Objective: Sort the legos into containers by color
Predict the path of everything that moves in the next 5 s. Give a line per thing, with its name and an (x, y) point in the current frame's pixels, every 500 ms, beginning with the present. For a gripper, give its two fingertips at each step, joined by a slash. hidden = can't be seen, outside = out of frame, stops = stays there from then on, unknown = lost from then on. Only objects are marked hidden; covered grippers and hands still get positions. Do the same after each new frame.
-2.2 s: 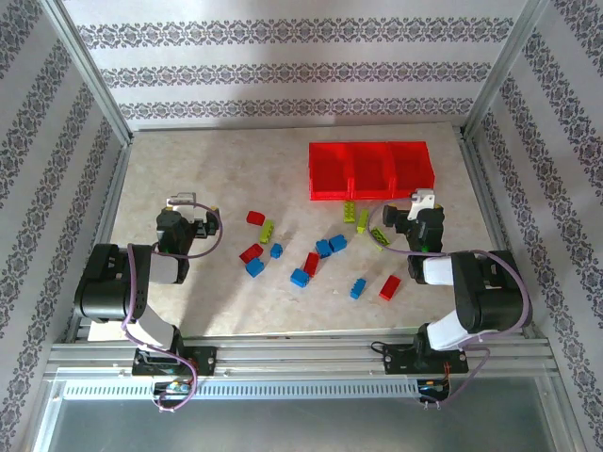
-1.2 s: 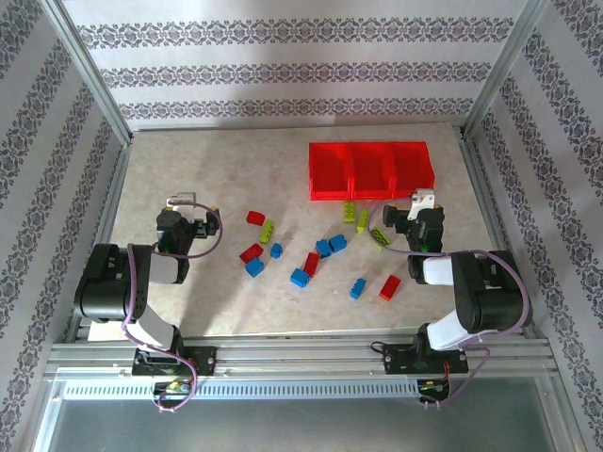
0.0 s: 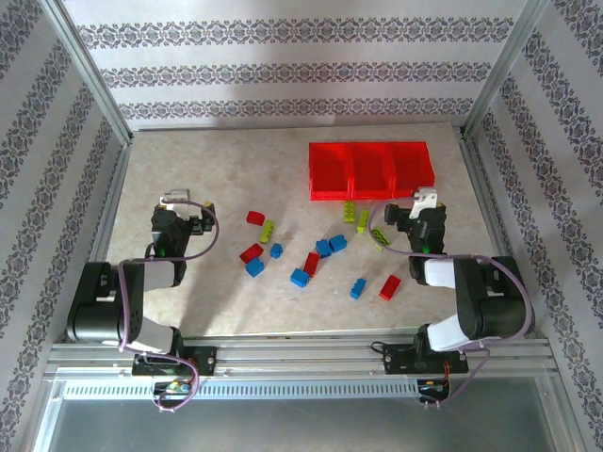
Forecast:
red three-compartment tray: (371, 170) (371, 170) (371, 170) (370, 170) (367, 170) (341, 180) (315, 190) (308, 188) stops
lime green lego brick: (363, 221) (363, 221) (363, 221) (363, 221) (363, 221) (362, 228) (362, 234) stops
lime green lego brick: (350, 211) (350, 211) (350, 211) (350, 211) (350, 211) (348, 218) (346, 225) stops
short red lego brick: (255, 218) (255, 218) (255, 218) (255, 218) (255, 218) (250, 221) (244, 224) (239, 224) stops
robot's left gripper: (173, 203)/(206, 203) (180, 188)/(212, 182) (268, 175)/(296, 171) (295, 174)/(324, 173) (300, 179)/(310, 179) (276, 195)/(280, 195) (252, 207)/(256, 207) (240, 202)/(243, 202) (246, 201)/(253, 200) (238, 197)/(260, 196) (212, 200)/(245, 195)
robot's right gripper: (395, 200)/(428, 203) (409, 194)/(444, 200) (415, 201)/(448, 213) (415, 210)/(448, 224) (416, 212)/(449, 226) (413, 214)/(447, 227) (398, 216)/(433, 226) (385, 215)/(419, 223) (385, 216)/(418, 226) (386, 218)/(418, 229) (384, 234)/(406, 242)

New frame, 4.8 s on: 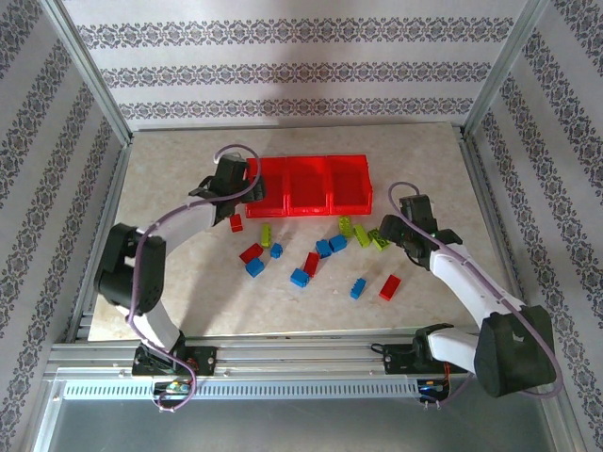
lime green lego brick: (379, 238) (379, 238) (379, 238) (379, 237) (385, 238) (388, 236) (378, 223) (365, 209) (351, 194) stops
robot's left gripper: (226, 189)/(257, 185) (196, 213)/(229, 204) (192, 214)/(224, 203) (190, 214)/(222, 203) (190, 214)/(222, 202) (189, 214)/(221, 202) (188, 215)/(219, 203) stops
robot's right gripper: (388, 227)/(413, 236) (381, 239)/(402, 246) (377, 242)/(397, 249) (372, 235)/(392, 241) (378, 237)/(392, 241) (387, 240)/(395, 243) (363, 213)/(371, 215) (345, 187)/(353, 187) (343, 190)/(354, 190) (343, 190)/(356, 191) (358, 201)/(374, 203)

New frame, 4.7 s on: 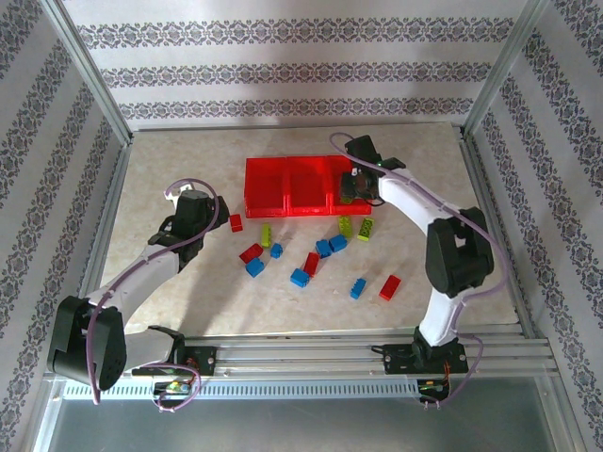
lime green lego brick: (365, 229) (365, 229) (365, 229) (365, 230) (367, 231) (367, 226) (365, 220) (359, 203) (349, 185) (344, 186) (339, 184)
robot's left gripper: (185, 217)/(216, 204) (185, 217)/(216, 204) (188, 220)/(218, 206) (186, 220)/(216, 206) (186, 222)/(216, 208) (186, 223)/(216, 209) (185, 223)/(214, 209) (187, 223)/(216, 208) (187, 223)/(216, 208) (195, 226)/(223, 212) (210, 232)/(236, 221)
robot's right gripper: (347, 190)/(361, 190) (365, 216)/(382, 220) (363, 220)/(380, 225) (361, 227)/(377, 232) (363, 228)/(375, 232) (362, 230)/(375, 235) (365, 230)/(373, 232) (354, 197)/(362, 198) (344, 181)/(352, 182) (340, 183)/(354, 184) (348, 176)/(365, 178)

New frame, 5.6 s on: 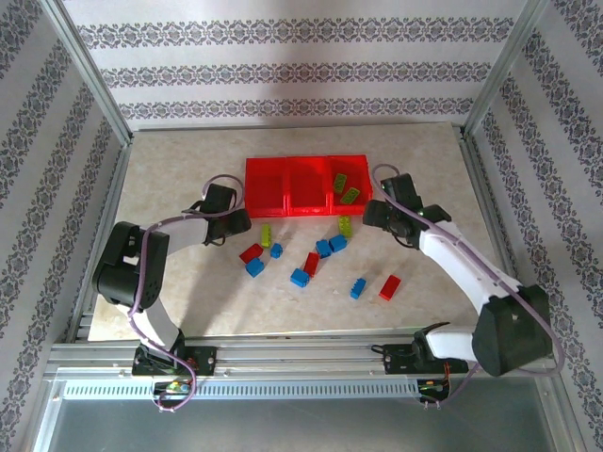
long red lego brick: (390, 287) (390, 287) (390, 287) (390, 287) (390, 287) (390, 287) (390, 287) (390, 287) (390, 287) (384, 280) (362, 247)
robot's left gripper: (224, 228)/(244, 222) (226, 226)/(237, 223) (223, 219)/(231, 217) (239, 195)/(248, 194) (259, 196)/(267, 195) (259, 200)/(271, 200) (256, 198)/(272, 197) (238, 192)/(270, 188) (224, 196)/(258, 191) (215, 200)/(249, 194) (198, 213)/(231, 202)
robot's right gripper: (372, 213)/(399, 220) (380, 233)/(412, 246) (379, 239)/(411, 254) (381, 244)/(413, 260) (384, 251)/(415, 266) (386, 261)/(417, 277) (385, 268)/(414, 282) (384, 280)/(409, 294) (382, 283)/(401, 293) (380, 285)/(392, 292) (366, 252)/(375, 256)

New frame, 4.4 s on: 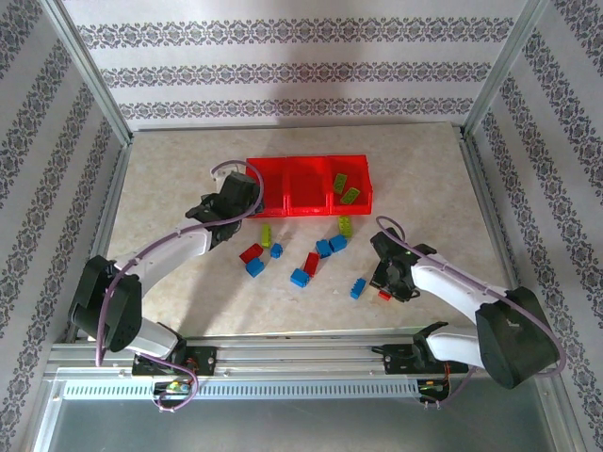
long red lego brick: (388, 287) (367, 254) hidden hidden (263, 191) stops
robot's left gripper: (218, 199)/(252, 193) (200, 211)/(233, 201) (194, 219)/(225, 206) (186, 225)/(217, 210) (186, 226)/(216, 211) (187, 227)/(217, 212) (193, 231)/(225, 222) (214, 242)/(246, 241) (232, 246)/(262, 250) (235, 250)/(260, 255) (236, 251)/(254, 254)
robot's right gripper: (379, 284)/(394, 292) (372, 264)/(381, 268) (303, 206)/(312, 206) (266, 185)/(275, 183) (258, 191)/(272, 188) (256, 190)/(276, 185) (278, 196)/(311, 190) (323, 212)/(358, 213) (335, 211)/(370, 215) stops

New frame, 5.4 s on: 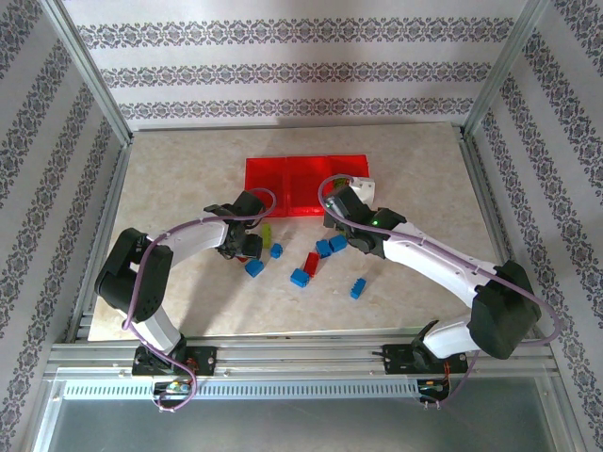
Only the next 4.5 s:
long red lego brick: (248, 253) (247, 253) (246, 252) hidden hidden hidden hidden hidden hidden (269, 184)
robot's left gripper: (236, 251)/(254, 253) (232, 251)/(256, 254) (238, 252)/(251, 253) (237, 247)/(246, 248) (250, 194)/(259, 194) (260, 183)/(268, 184) (253, 182)/(270, 183) (239, 180)/(271, 181) (219, 197)/(253, 193) (198, 215)/(229, 203)
robot's right gripper: (337, 210)/(372, 214) (341, 224)/(375, 231) (344, 238)/(377, 247) (347, 253)/(380, 263) (346, 257)/(379, 267) (351, 263)/(384, 275) (351, 267)/(383, 278) (351, 273)/(378, 282) (348, 281)/(373, 289) (344, 284)/(365, 291)

